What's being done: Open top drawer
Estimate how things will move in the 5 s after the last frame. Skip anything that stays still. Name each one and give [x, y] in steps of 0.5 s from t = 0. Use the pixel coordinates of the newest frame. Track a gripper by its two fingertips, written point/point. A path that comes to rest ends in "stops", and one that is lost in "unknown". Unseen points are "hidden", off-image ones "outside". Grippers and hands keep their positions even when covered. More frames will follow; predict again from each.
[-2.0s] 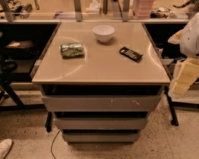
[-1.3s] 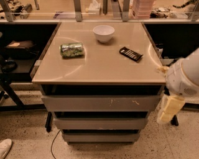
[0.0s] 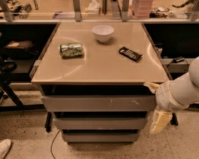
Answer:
gray drawer: [101, 98] [101, 98] [101, 98] [101, 98] [101, 98] [101, 98] [101, 101] [101, 107] stops
robot gripper: [144, 84]/[152, 133] [134, 92]/[142, 137] [128, 91]/[136, 132] [126, 88]/[133, 127] [127, 89]/[132, 125] [128, 92]/[130, 119] [129, 98]/[130, 114] [133, 112]/[134, 124] [134, 116]/[135, 127] [135, 115]/[139, 132] [138, 112]/[149, 150]

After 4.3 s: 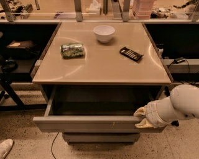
gray drawer: [101, 108] [101, 107] [101, 109] [101, 112] [101, 115] [101, 117] [101, 117] [101, 119] [101, 122] [100, 124] [100, 125]
robot gripper: [134, 115]/[135, 125] [137, 113]/[145, 144] [139, 116]/[147, 146] [141, 123]/[145, 139] [142, 129]/[145, 141] [142, 133]/[145, 145] [142, 133]/[145, 146] [142, 138]/[150, 158] [142, 145]/[147, 158] [143, 149]/[149, 158] [143, 149]/[149, 158]

